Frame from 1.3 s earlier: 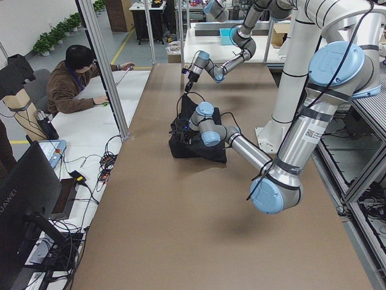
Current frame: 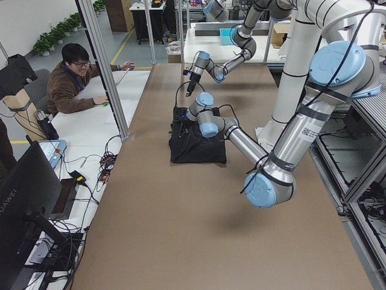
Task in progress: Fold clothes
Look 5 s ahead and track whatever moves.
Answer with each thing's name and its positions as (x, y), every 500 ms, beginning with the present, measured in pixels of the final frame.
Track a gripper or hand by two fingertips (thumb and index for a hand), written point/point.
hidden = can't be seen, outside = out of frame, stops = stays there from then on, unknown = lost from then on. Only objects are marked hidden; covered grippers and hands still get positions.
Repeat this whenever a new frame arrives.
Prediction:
black shirt: (198, 135) (198, 135) (198, 135) (198, 135) (198, 135) (198, 135) (201, 135) (209, 137) (217, 139) stops
left gripper: (179, 138)/(182, 136) (179, 137)/(181, 135) (178, 136)/(181, 134) (178, 135)/(181, 134) (177, 135)/(181, 134) (177, 135)/(180, 135) (177, 135)/(181, 135) (177, 135)/(181, 136) (177, 135)/(182, 136) (187, 141)/(192, 142) (197, 147)/(202, 148)
right gripper: (186, 96)/(189, 97) (195, 100)/(198, 100) (204, 104)/(207, 104) (213, 107)/(216, 107) (216, 106)/(218, 106) (218, 104)/(221, 104) (223, 104)/(225, 104) (233, 106)/(236, 106) (243, 109)/(246, 109) (234, 107)/(237, 107) (224, 104)/(227, 104)
hand on the right: (130, 68)/(134, 64) (130, 67)/(134, 63) (130, 67)/(134, 63) (130, 67)/(134, 62) (129, 69)/(133, 66) (127, 72)/(132, 70) (127, 74)/(131, 73) stops

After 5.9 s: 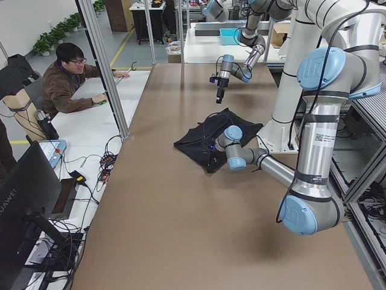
black shirt: (217, 139) (217, 139) (217, 139) (217, 139) (217, 139) (217, 138) (216, 137) (212, 136) (207, 136) (200, 136) (198, 137)
green-handled grabber stick: (118, 82) (118, 82) (117, 82) (117, 82) (117, 82) (116, 81) (114, 78) (110, 78) (109, 77) stops
left gripper: (209, 166)/(213, 167) (210, 169)/(215, 170) (211, 172)/(216, 173) (213, 173)/(216, 173) (214, 172)/(217, 172) (214, 166)/(217, 166) (205, 159)/(207, 159) (194, 154)/(197, 154) (179, 148)/(182, 148) (162, 141)/(165, 141) (159, 138)/(162, 137)
hand on the right: (125, 76)/(130, 76) (107, 78)/(109, 79) (92, 79)/(90, 82) (95, 82)/(93, 85) (98, 82)/(97, 85) (101, 79)/(104, 81) stops

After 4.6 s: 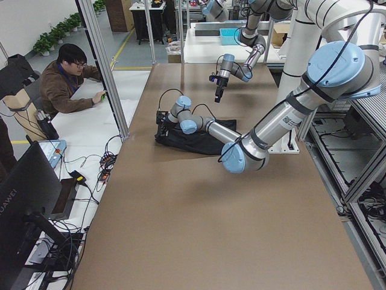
right gripper: (215, 102)/(218, 103) (213, 105)/(217, 107) (212, 109)/(215, 111) (209, 115)/(212, 116) (206, 120)/(209, 122) (203, 125)/(206, 126) stops
hand on the left: (103, 92)/(106, 93) (100, 92)/(104, 93) (98, 91)/(102, 93) (97, 90)/(101, 92) (96, 88)/(100, 90) (96, 87)/(99, 90) (97, 89)/(101, 91) stops

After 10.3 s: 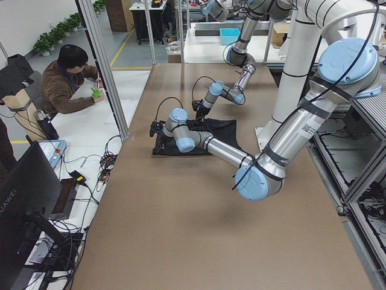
right gripper: (196, 123)/(198, 124) (197, 122)/(199, 123) (198, 121)/(200, 122) (197, 119)/(199, 120) (196, 117)/(198, 117) (194, 116)/(196, 116) (192, 115)/(194, 116) (190, 114)/(192, 115) (185, 114)/(187, 114) (180, 113)/(182, 114) (178, 113)/(181, 114)

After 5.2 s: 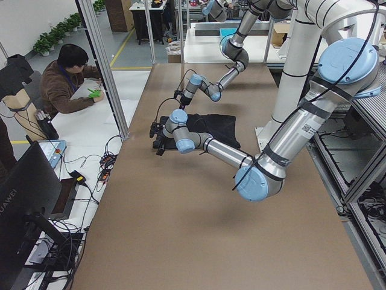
right gripper: (178, 114)/(180, 115) (177, 114)/(180, 115) (176, 115)/(179, 116) (175, 115)/(178, 116) (174, 114)/(176, 115) (172, 112)/(174, 112) (174, 109)/(176, 109) (176, 106)/(178, 107) (184, 106)/(187, 107) (199, 112)/(203, 113) (210, 115)/(214, 116)
hand on the left: (101, 91)/(103, 92) (101, 91)/(104, 92) (101, 91)/(104, 92) (101, 91)/(104, 92) (101, 91)/(104, 92) (101, 91)/(104, 92) (101, 91)/(104, 92) (101, 91)/(104, 92) (98, 89)/(100, 89) (91, 84)/(93, 83) (86, 80)/(88, 78)

